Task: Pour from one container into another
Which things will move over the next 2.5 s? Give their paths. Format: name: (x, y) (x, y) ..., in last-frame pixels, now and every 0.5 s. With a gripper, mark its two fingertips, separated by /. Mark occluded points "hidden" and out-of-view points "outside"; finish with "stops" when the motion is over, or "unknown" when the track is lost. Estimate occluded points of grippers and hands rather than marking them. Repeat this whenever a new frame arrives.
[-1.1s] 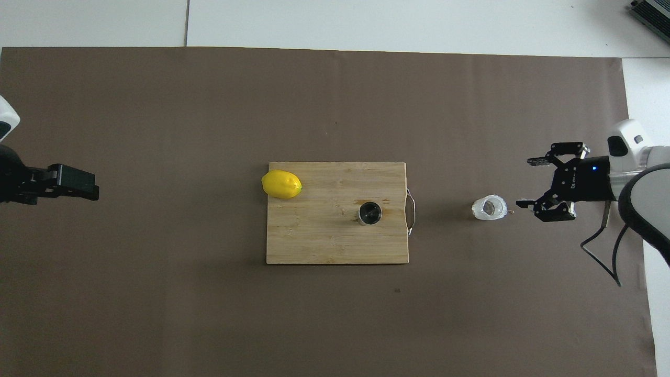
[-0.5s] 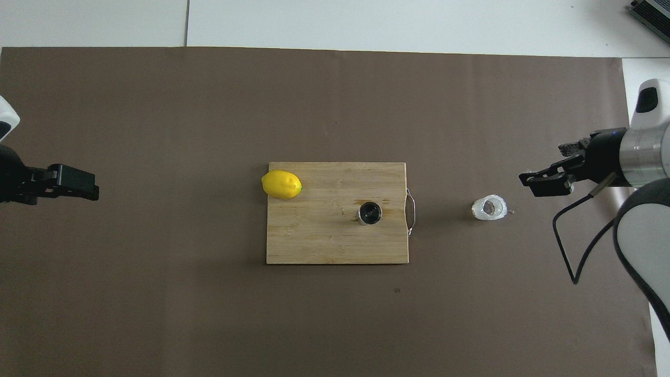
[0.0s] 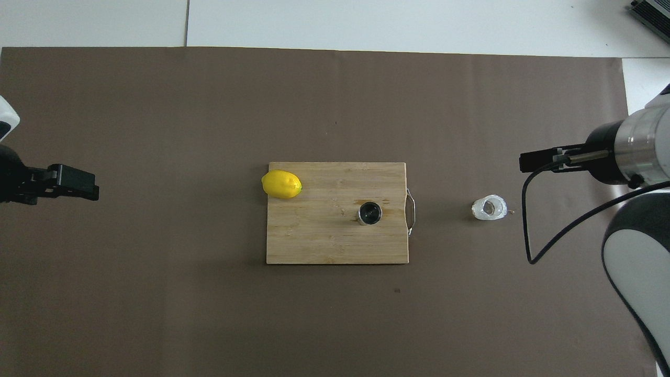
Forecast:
robot's right gripper: (578, 159)/(524, 163) (594, 177)/(538, 169) (602, 181)/(544, 173) (612, 186)/(554, 177) stops

